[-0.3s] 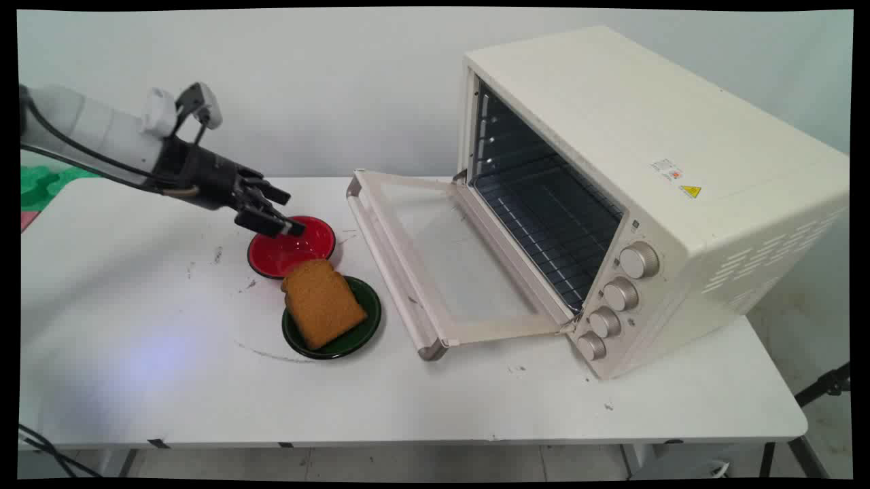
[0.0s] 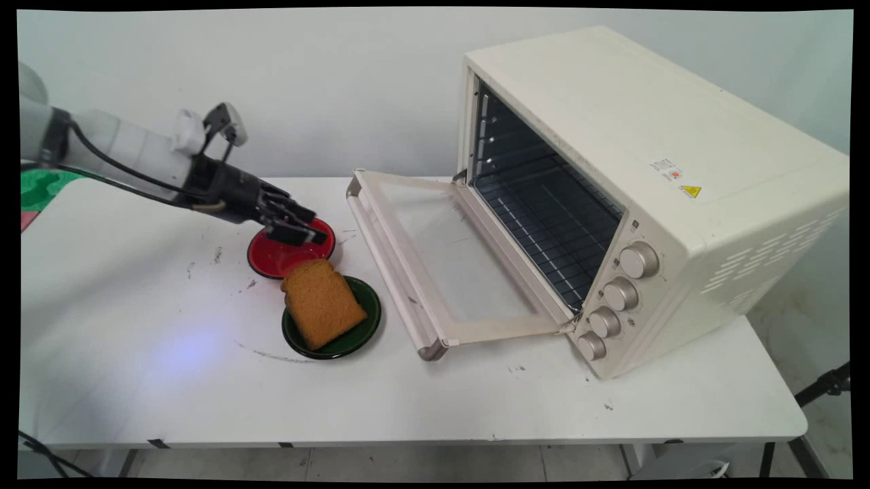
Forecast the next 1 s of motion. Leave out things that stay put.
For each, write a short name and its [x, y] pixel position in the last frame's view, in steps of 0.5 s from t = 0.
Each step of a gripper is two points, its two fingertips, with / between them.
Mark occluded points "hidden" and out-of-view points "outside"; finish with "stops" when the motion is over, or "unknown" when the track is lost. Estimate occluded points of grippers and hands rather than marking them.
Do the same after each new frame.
black robot gripper: [315, 216]/[326, 239] [343, 233]/[358, 242] [375, 239]/[386, 251]

